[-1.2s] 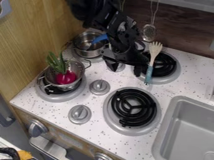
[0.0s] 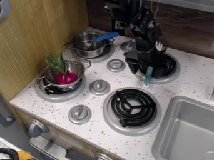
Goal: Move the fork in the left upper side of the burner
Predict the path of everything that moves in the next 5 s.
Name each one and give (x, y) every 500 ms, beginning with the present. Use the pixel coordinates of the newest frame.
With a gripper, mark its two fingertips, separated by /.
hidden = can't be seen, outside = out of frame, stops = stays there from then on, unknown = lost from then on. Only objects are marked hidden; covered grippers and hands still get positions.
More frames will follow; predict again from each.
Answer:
cream pasta fork with teal handle: (152, 62) (152, 63) (152, 64) (151, 62) (147, 57) (136, 71) (125, 72) (120, 72) (119, 71) (117, 72) (115, 73)
black robot gripper: (135, 74)/(157, 78) (134, 80)/(155, 83) (137, 85)/(151, 88) (139, 86)/(149, 88) (144, 85)/(154, 85) (139, 92)/(149, 92) (135, 92)/(144, 88) (134, 90)/(142, 85) (135, 89)/(142, 83) (137, 87)/(141, 82) (137, 86)/(142, 80)

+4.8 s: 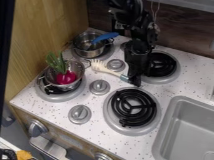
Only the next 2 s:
black robot gripper: (138, 87)/(140, 82) (136, 85)/(146, 77) (131, 77)/(149, 75) (118, 70)/(140, 73) (110, 66)/(134, 72)

